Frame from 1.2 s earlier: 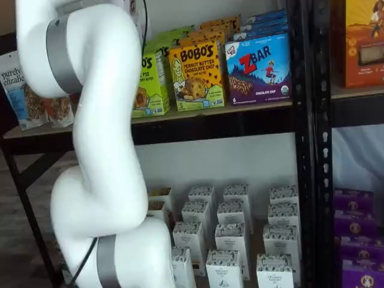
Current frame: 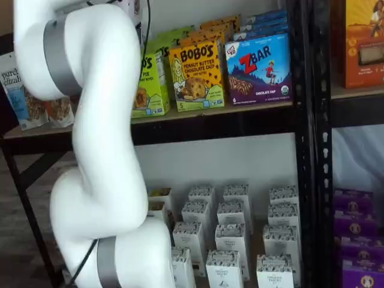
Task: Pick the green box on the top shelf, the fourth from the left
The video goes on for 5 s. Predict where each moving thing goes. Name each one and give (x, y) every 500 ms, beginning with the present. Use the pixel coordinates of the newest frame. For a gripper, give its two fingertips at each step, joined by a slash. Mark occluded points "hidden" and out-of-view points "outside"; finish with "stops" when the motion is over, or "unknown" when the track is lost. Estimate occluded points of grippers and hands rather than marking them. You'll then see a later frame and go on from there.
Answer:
robot gripper: (125, 67)/(131, 55) (131, 66)/(136, 55) (136, 66)/(140, 56) (138, 69)/(143, 60) (141, 73)/(145, 63) (142, 74)/(147, 65) (143, 73)/(147, 65) (144, 71)/(146, 66) (143, 72)/(145, 67) (142, 71)/(144, 66) (141, 70)/(143, 64)

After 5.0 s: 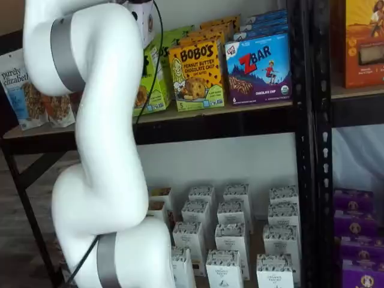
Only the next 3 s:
green Bobo's apple pie box: (145, 81) (145, 80) (143, 80) (139, 79) (137, 81) (137, 85) (137, 88)
robot gripper: (141, 70)/(143, 64) (141, 68)/(143, 62) (138, 67)/(140, 61) (133, 66)/(136, 60) (131, 67)/(134, 61) (131, 71)/(134, 64) (131, 74)/(134, 67)

